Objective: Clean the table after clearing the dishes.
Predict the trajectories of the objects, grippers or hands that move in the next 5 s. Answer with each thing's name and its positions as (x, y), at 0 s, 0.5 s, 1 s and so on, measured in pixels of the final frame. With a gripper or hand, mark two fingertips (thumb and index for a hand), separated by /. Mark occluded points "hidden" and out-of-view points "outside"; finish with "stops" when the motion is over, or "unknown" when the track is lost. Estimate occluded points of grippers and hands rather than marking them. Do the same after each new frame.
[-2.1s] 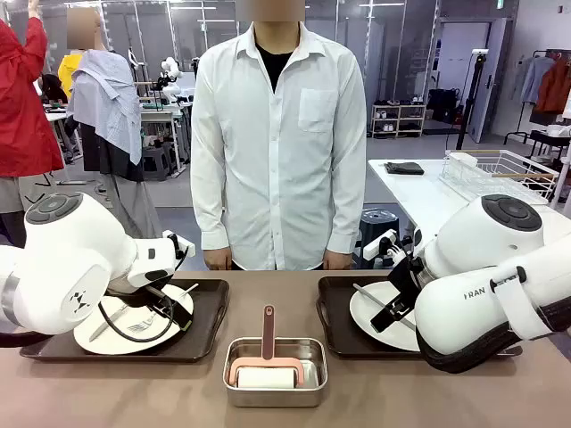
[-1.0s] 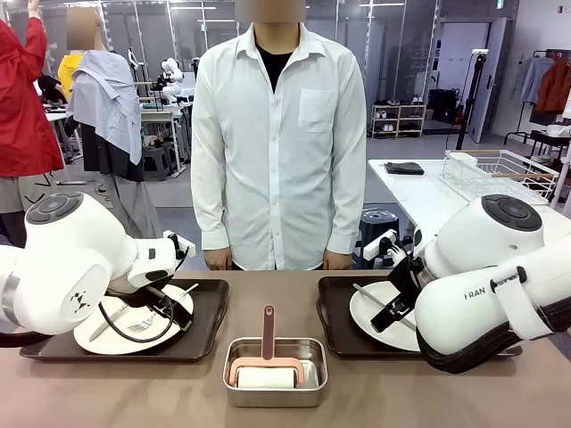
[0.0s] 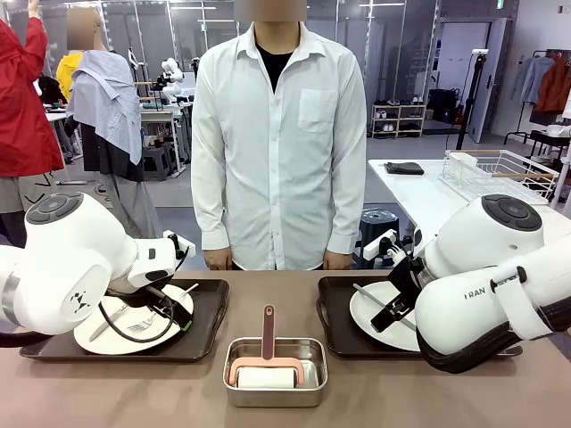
dark brown tray: (414, 317) (414, 317) (414, 317) (414, 317) (414, 317) (414, 317) (414, 317) (414, 317) (414, 317) (409, 304) (401, 269)
white plate: (409, 316) (409, 316) (409, 316) (409, 316) (409, 316) (409, 316) (409, 316) (409, 316) (409, 316) (404, 302) (398, 267)
silver knife: (391, 311) (391, 311) (391, 311) (391, 311) (391, 311) (391, 311) (391, 311) (391, 311) (391, 311) (388, 299) (386, 267)
silver fork: hidden (427, 309) (427, 309) (427, 309) (427, 309) (427, 309) (427, 309) (427, 309) (427, 309) (420, 294) (408, 259)
hand on the left: (228, 267)/(222, 276) (228, 267)/(222, 276) (228, 267)/(222, 276) (228, 267)/(222, 276) (228, 267)/(222, 276) (229, 267)/(223, 276) (241, 267)/(235, 275) (281, 263)/(276, 271) (314, 279)/(305, 291) (322, 285)/(312, 299) (339, 259)/(335, 275)
hand on the right: (326, 267)/(332, 276) (326, 267)/(332, 276) (326, 267)/(332, 276) (326, 267)/(332, 276) (325, 267)/(332, 276) (324, 267)/(330, 275) (335, 264)/(341, 270) (402, 256)/(410, 261) (460, 276)/(473, 282) (474, 280)/(486, 284) (442, 246)/(450, 248)
robot's left gripper: (185, 326)/(156, 306) (193, 310)/(166, 293) (186, 263)/(166, 262) (102, 236)/(99, 257) (6, 243)/(5, 271) outside stops
robot's right gripper: (407, 306)/(378, 327) (408, 290)/(379, 309) (410, 265)/(386, 264) (487, 270)/(474, 243) outside/(562, 241) outside stops

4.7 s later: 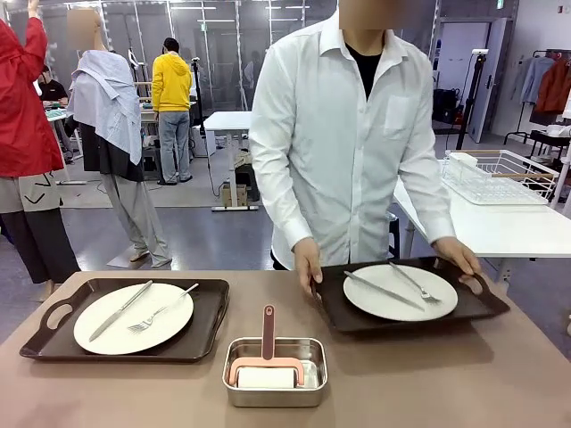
dark brown tray: (405, 294) (398, 253) (391, 211) (413, 191) (419, 190) (422, 189) (423, 189) (423, 189) (423, 189) hidden hidden
white plate: (401, 292) (397, 250) (393, 208) hidden hidden (422, 187) (422, 187) (422, 187) (422, 187) hidden hidden
silver knife: (385, 291) (386, 251) (387, 210) hidden hidden hidden hidden hidden (412, 183) (418, 160) (424, 137)
silver fork: (416, 284) (403, 243) (391, 202) hidden hidden hidden hidden hidden (415, 183) hidden hidden
dark gray cloth: hidden hidden (404, 168) (404, 168) hidden hidden hidden hidden hidden hidden (431, 133)
hand on the left: (319, 281)/(311, 295) (352, 245)/(351, 262) (385, 210)/(390, 228) (399, 178)/(403, 192) outside outside outside outside outside outside (423, 132)/(426, 136)
hand on the right: (469, 272)/(478, 274) (424, 229)/(431, 231) (378, 186)/(384, 188) (393, 163)/(399, 169) outside outside outside outside outside outside (423, 126)/(430, 128)
robot's right gripper: outside outside (533, 238)/(518, 210) (392, 225)/(372, 218) (348, 269)/(327, 278) (355, 260)/(333, 267) (328, 274)/(311, 278) (292, 291)/(275, 295) (281, 298)/(267, 301) (273, 309)/(260, 311) (276, 323)/(266, 321)

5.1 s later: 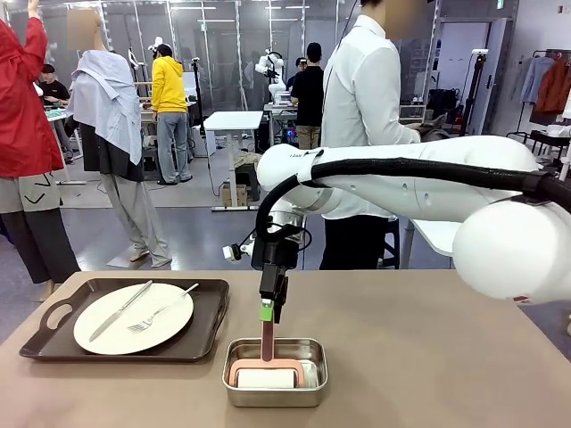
pink lint roller: (267, 360) (267, 360) (267, 360) (267, 360) (266, 358) (287, 284) (321, 302) (354, 320) (364, 327) (362, 326) (379, 326)
silver knife: (426, 132) (422, 130) (419, 129) (424, 132) (466, 152) (467, 167) hidden hidden hidden hidden hidden
silver fork: hidden hidden hidden hidden hidden (415, 183) (417, 169) (419, 155) (424, 144) (428, 137) (424, 142)
dark gray cloth: (431, 133) (424, 132) (417, 130) (410, 130) (401, 138) hidden hidden (427, 141) stops
hand on the left: (423, 132)/(426, 136) (421, 132)/(423, 137) (418, 132)/(420, 138) (425, 134)/(426, 140) (474, 138)/(472, 148) (467, 156)/(462, 165) (450, 149)/(447, 158) (434, 142)/(431, 150) (425, 137)/(423, 145) stops
robot's right gripper: (275, 324)/(265, 322) (269, 328)/(259, 327) (270, 336)/(264, 334) (269, 335)/(268, 335) (268, 330)/(267, 330) (297, 260)/(291, 258) (385, 282)/(379, 277) (392, 316)/(386, 311) (390, 310)/(384, 304) (383, 315)/(378, 309) (386, 318)/(380, 312)

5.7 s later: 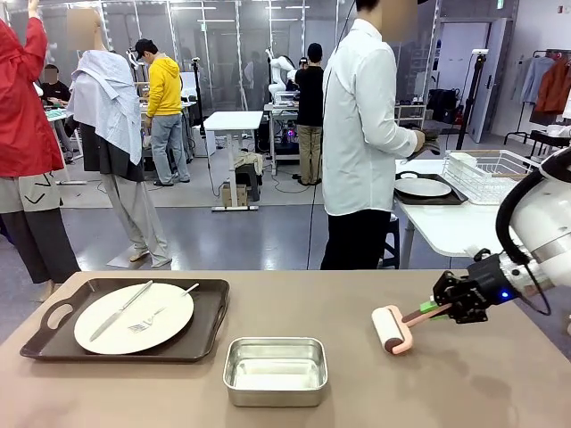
pink lint roller: (403, 325) (433, 324) (461, 322) (484, 320) (494, 319) (499, 312) (505, 305) (490, 293) (461, 279) (433, 264) (376, 272)
white plate: (422, 187) (422, 187) (422, 187) (422, 187) (422, 187) (426, 174) (429, 160) (433, 151) (436, 144) (439, 136) hidden
silver fork: (419, 150) (422, 135) (467, 146) (473, 159) (482, 155) (482, 155) (482, 155) (482, 155) (482, 155) (482, 155) hidden
dark gray cloth: (425, 142) (417, 138) (405, 144) hidden (416, 140) (426, 144) (436, 148) (437, 144) (432, 134) (427, 124) hidden
hand on the left: (424, 136)/(422, 144) (418, 136)/(418, 143) (475, 135)/(473, 144) (472, 153)/(468, 162) (447, 187)/(443, 196) (440, 170)/(437, 179) (432, 153)/(430, 162) (431, 144)/(428, 152) (435, 141)/(430, 148) (438, 138)/(432, 144) outside
robot's right gripper: (430, 316)/(425, 310) (459, 312)/(453, 306) (487, 307)/(478, 302) (508, 301)/(499, 297) (516, 298)/(507, 295) (528, 278)/(518, 275) (529, 281)/(519, 278) (529, 281)/(519, 278) (529, 281)/(519, 278) (456, 242)/(448, 241) (360, 254)/(355, 259)

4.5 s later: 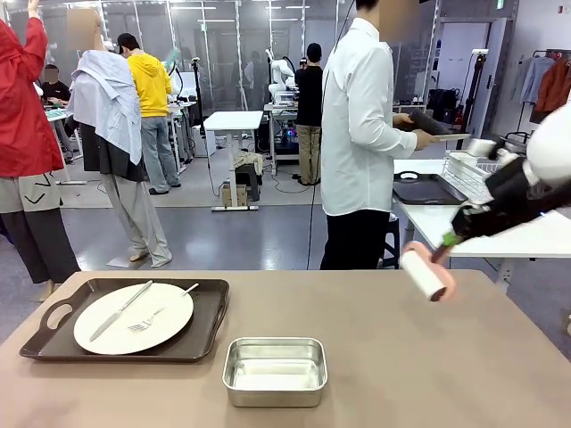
pink lint roller: (433, 264) (376, 272) (319, 280) (296, 286) (289, 300) (276, 320) (274, 331) (274, 337) (275, 340) stops
white plate: (439, 136) hidden hidden hidden hidden (518, 157) hidden hidden hidden (520, 160) (520, 160)
dark gray cloth: (427, 124) hidden hidden hidden hidden hidden (405, 168) hidden hidden (404, 168) (404, 168)
robot's right gripper: (456, 242)/(448, 241) (360, 254)/(355, 259) (299, 255)/(295, 263) (299, 254)/(295, 262) (289, 276)/(286, 284) (272, 294)/(270, 301) (270, 303)/(268, 309) (272, 310)/(270, 316) (275, 314)/(273, 319) (281, 300)/(274, 317) (283, 284)/(276, 304)

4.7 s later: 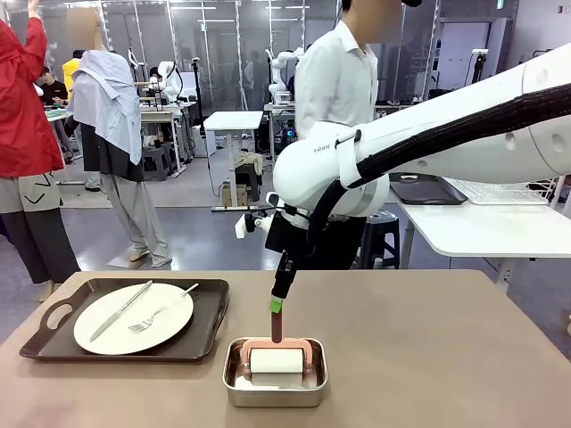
dark brown tray: (128, 320) (128, 320) (128, 320) (128, 320) (128, 320) (128, 320) (128, 320) (128, 320) (128, 320) (130, 318) (156, 305)
white plate: (134, 318) (134, 318) (134, 318) (134, 318) (134, 318) (134, 318) (134, 318) (134, 318) (134, 318) (135, 317) (160, 304)
silver knife: (120, 311) (120, 311) (120, 311) (120, 311) (120, 311) (120, 311) (120, 311) (120, 311) (120, 311) (122, 310) (147, 297)
silver fork: (161, 309) (161, 309) (161, 309) (161, 309) (161, 309) (161, 309) (161, 309) (161, 309) (161, 309) (163, 308) (184, 297)
hand on the left: outside outside (257, 243)/(253, 249) (258, 251)/(254, 258) (250, 262)/(244, 268) (232, 264)/(226, 272) (226, 265)/(220, 273) (224, 266)/(218, 274) (177, 251)/(168, 259) (126, 271)/(111, 276) (115, 274)/(98, 279)
hand on the right: outside outside (344, 239)/(348, 245) (352, 257)/(357, 264) (350, 266)/(355, 273) (328, 267)/(334, 274) (323, 267)/(329, 275) (322, 267)/(328, 275) (294, 254)/(295, 264) (251, 275)/(256, 286) (243, 276)/(251, 286)
robot's right gripper: (280, 292)/(273, 310) (284, 282)/(276, 303) (284, 282)/(277, 303) (284, 282)/(277, 303) (290, 272)/(280, 288) (382, 224)/(371, 205) (495, 243)/(490, 207) (531, 275)/(537, 236) (529, 275)/(535, 236) (539, 280)/(544, 241) outside

